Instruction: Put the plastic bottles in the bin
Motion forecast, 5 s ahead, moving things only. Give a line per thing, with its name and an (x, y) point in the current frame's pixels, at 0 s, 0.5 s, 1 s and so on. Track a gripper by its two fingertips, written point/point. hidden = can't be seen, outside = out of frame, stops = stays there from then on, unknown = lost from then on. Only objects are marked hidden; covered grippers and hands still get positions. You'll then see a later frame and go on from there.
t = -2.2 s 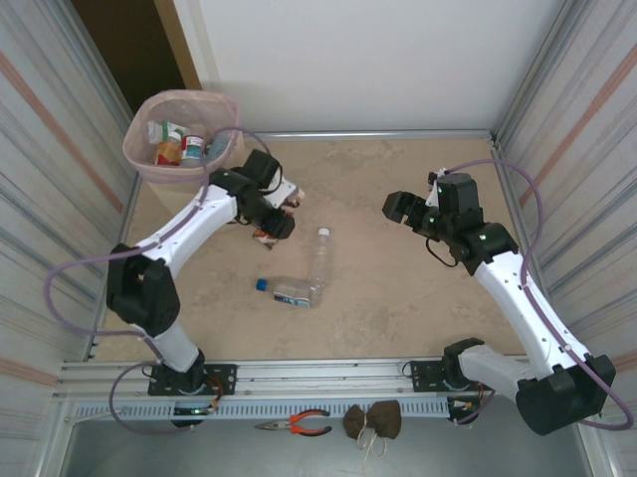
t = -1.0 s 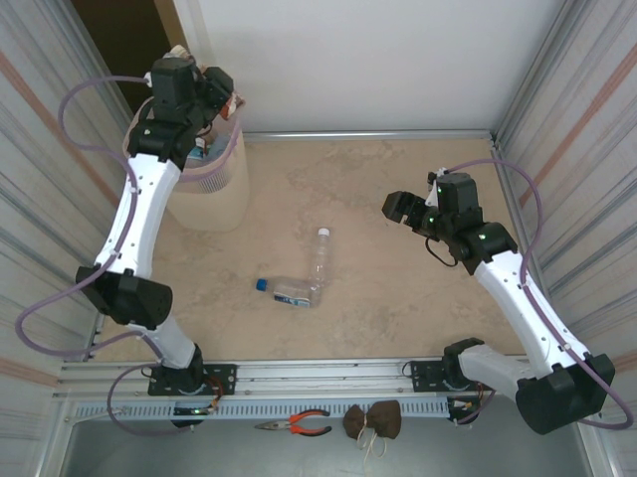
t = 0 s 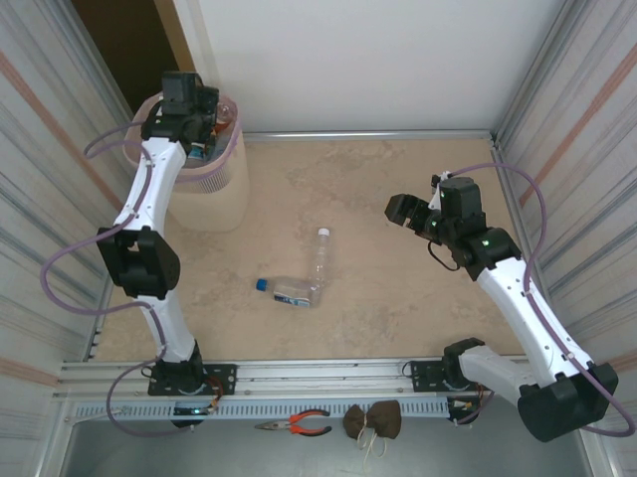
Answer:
brown-labelled plastic bottle: (208, 116) (210, 119) (211, 121) (212, 127) hidden hidden hidden (213, 128) stops
robot's left gripper: (210, 128)/(213, 98) (210, 102)/(212, 86) (224, 97)/(225, 94) (211, 128)/(211, 125) (210, 115)/(210, 112) (210, 97)/(214, 92) (259, 159)/(275, 158) (239, 255)/(256, 247) (245, 295)/(257, 278) (259, 290)/(267, 274) (264, 284)/(268, 272)

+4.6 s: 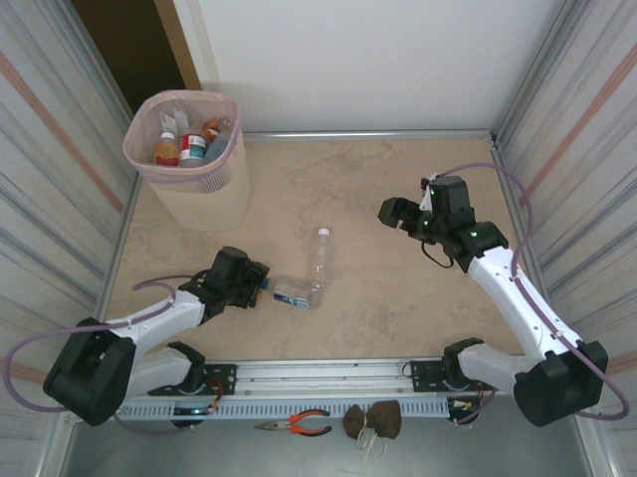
clear bottle with blue cap: (291, 292) (291, 293) (289, 290) (278, 268) (251, 213) (202, 150) (162, 133) (145, 134) (153, 140) stops
robot's left gripper: (261, 289)/(268, 274) (265, 283)/(269, 272) (262, 280)/(265, 272) (256, 243)/(262, 239) (243, 173)/(251, 174) (186, 100)/(195, 102) (140, 82)/(150, 84) (141, 96)/(151, 99) (159, 122)/(164, 123) (157, 120)/(171, 123) (156, 112)/(177, 115)

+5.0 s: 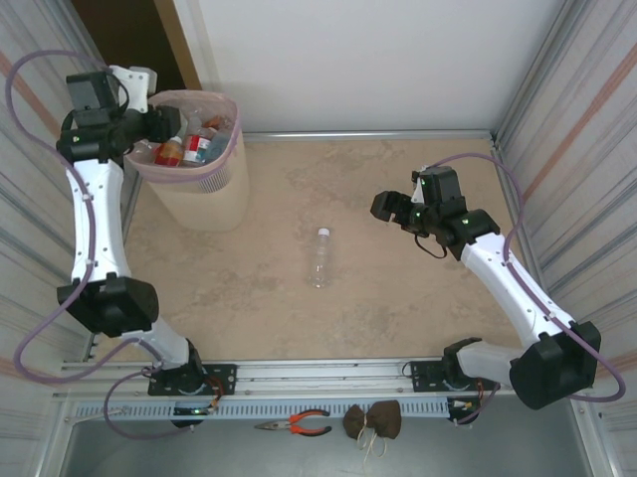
clear bottle with white cap: (320, 258) (320, 258) (320, 258) (320, 258) (320, 258) (320, 255) (319, 229) (282, 165) (249, 140) (220, 126) (210, 134)
robot's left gripper: (157, 112)/(177, 115) (249, 154)/(267, 161) (304, 203)/(325, 211) (308, 251)/(334, 255) (304, 271)/(329, 274) (307, 273)/(326, 275) (307, 252)/(326, 255) (277, 189)/(297, 192) (228, 128)/(248, 133) (202, 136)/(221, 139) (198, 145)/(222, 149)

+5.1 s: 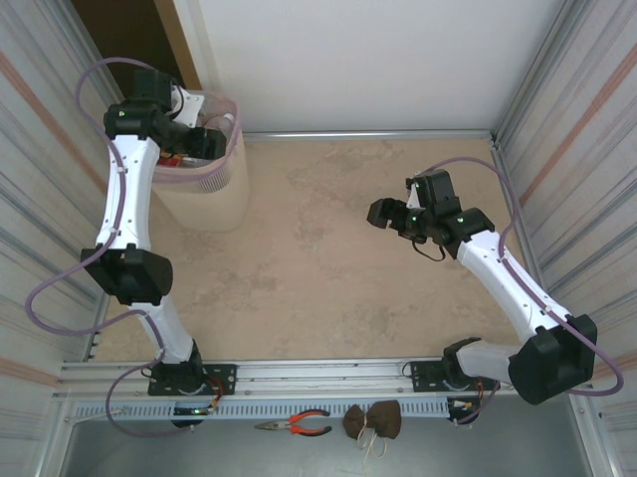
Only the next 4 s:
robot's left gripper: (197, 145)/(222, 149) (191, 126)/(218, 131) (217, 133)/(223, 134) (217, 130)/(227, 132) (194, 132)/(216, 135) (194, 204)/(228, 202) (189, 245)/(223, 242) (184, 236)/(218, 234) (201, 223)/(233, 227)
robot's right gripper: (372, 216)/(397, 225) (372, 216)/(397, 225) (372, 215)/(397, 225) (372, 216)/(397, 225) (387, 208)/(413, 219) (421, 213)/(455, 225) (434, 234)/(469, 241) (435, 216)/(469, 223) (427, 220)/(460, 224)

